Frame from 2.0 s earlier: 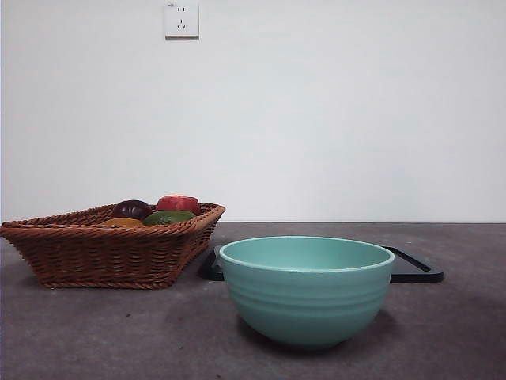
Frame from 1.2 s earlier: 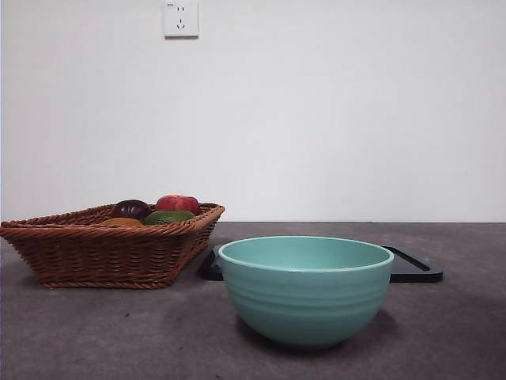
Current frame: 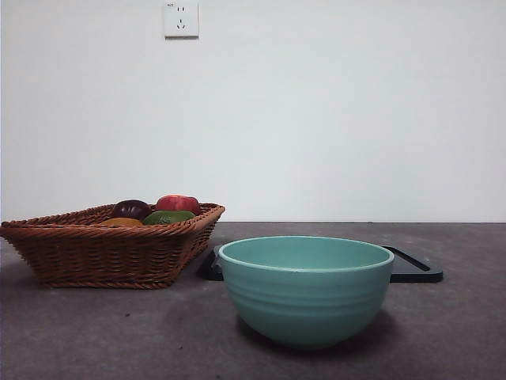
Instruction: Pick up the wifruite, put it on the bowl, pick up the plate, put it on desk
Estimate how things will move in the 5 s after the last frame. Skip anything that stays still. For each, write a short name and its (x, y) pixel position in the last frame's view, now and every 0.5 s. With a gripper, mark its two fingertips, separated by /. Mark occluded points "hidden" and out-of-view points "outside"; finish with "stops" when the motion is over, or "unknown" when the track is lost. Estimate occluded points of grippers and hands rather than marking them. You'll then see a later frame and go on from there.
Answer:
brown kiwi fruit: (120, 237) (120, 237) (120, 237) (120, 237) (120, 237) (120, 237) (120, 237) (120, 237) (120, 234) (125, 198) (210, 100)
left gripper: outside outside outside outside (19, 60)/(81, 4) (64, 121)/(126, 96) (88, 194)/(147, 187) (91, 235)/(148, 231) (96, 237)/(139, 235) (104, 191)/(149, 195) (180, 97)/(237, 86)

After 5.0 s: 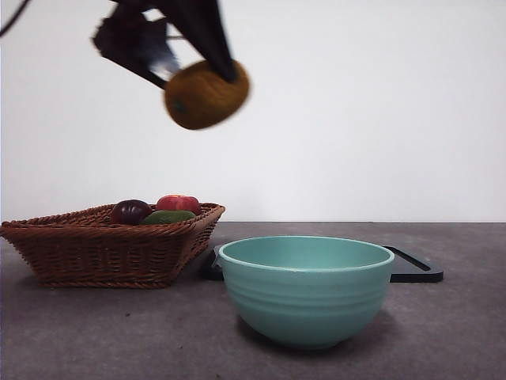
brown kiwi fruit: (206, 94) (297, 231) (306, 281) (312, 287) stops
teal bowl: (306, 291) (306, 291) (306, 291) (306, 291) (306, 291) (306, 291) (306, 291) (306, 291) (306, 291) (307, 291) (309, 272)
left gripper: (176, 92)/(233, 80) (274, 217)/(327, 228) (285, 265)/(331, 275) (295, 180)/(352, 170) (203, 61)/(251, 44) (95, 81)/(122, 0) (81, 93)/(111, 4) (82, 93)/(112, 4) (88, 90)/(116, 3) stops
right gripper: outside outside outside outside outside outside outside (432, 89)/(486, 141) (361, 203)/(405, 223) (345, 255)/(372, 260) (349, 249)/(361, 252)

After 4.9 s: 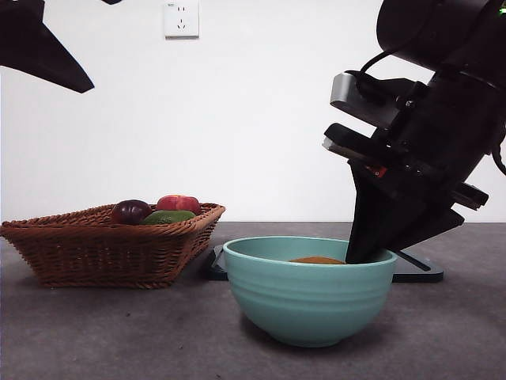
teal bowl: (310, 289) (303, 203) (300, 202) (301, 230) (301, 240) stops
left gripper: (89, 89)/(117, 2) (89, 89)/(117, 2) (89, 89)/(117, 2) (89, 89)/(117, 2) (91, 89)/(119, 2) (92, 88)/(120, 2) (92, 88)/(120, 2) (92, 88)/(120, 2) (116, 74)/(147, 0) (208, 67)/(245, 25) (266, 143)/(300, 125)
right gripper: (350, 265)/(363, 268) (344, 187)/(354, 190) (337, 188)/(344, 191) (335, 219)/(342, 221) (330, 177)/(352, 182) (392, 28)/(415, 43) (458, 43)/(480, 66) (474, 28)/(494, 54) stops

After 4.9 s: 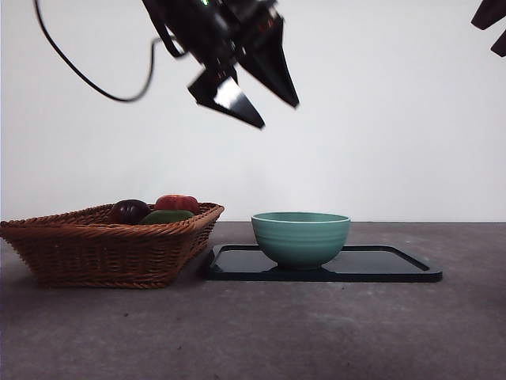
brown kiwi fruit: hidden hidden hidden hidden hidden (289, 108) hidden (104, 140) (110, 222) (122, 237) (125, 238)
left gripper: (263, 127)/(297, 105) (278, 207)/(310, 198) (282, 230)/(315, 224) (287, 248)/(319, 245) (284, 196)/(311, 194) (275, 103)/(303, 100) outside (83, 129)/(126, 126) (91, 215)/(131, 212) (100, 231)/(146, 228) (105, 119)/(151, 98)

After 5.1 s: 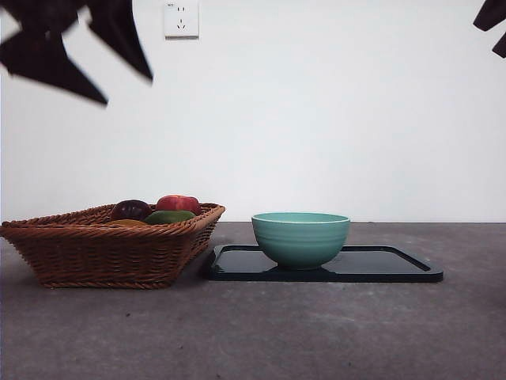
teal bowl: (301, 240) (301, 240) (301, 240) (301, 240) (301, 240) (301, 240) (303, 233) (324, 143) (350, 71) (329, 234) (314, 276)
left gripper: (106, 103)/(152, 80) (41, 51)/(91, 5) (40, 47)/(89, 0) stops
right gripper: (478, 28)/(496, 54) (475, 26)/(494, 53) (457, 22)/(479, 48) (423, 30)/(450, 55) (355, 112)/(389, 126) (332, 196)/(364, 204) (335, 222)/(351, 225) (362, 135)/(369, 137) (397, 54)/(409, 58) (371, 211)/(382, 215) (359, 254)/(370, 256)

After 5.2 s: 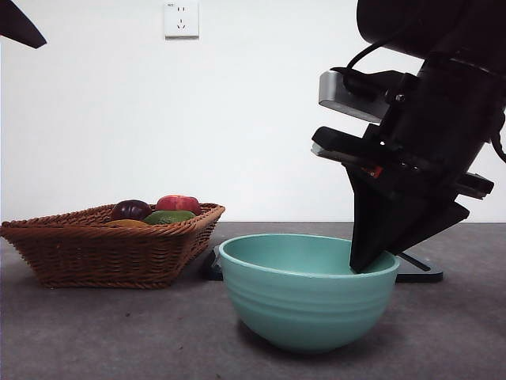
left gripper: (42, 45)/(91, 0) (42, 45)/(91, 0) (42, 45)/(91, 0) (42, 45)/(91, 0) (42, 45)/(91, 0) (53, 20)/(60, 11) (53, 20)/(60, 11) (49, 12)/(57, 4) outside outside outside
right gripper: (355, 270)/(366, 271) (326, 188)/(368, 197) (363, 0)/(401, 36) (426, 0)/(464, 41) (427, 0)/(466, 41) (444, 12)/(451, 21) stops

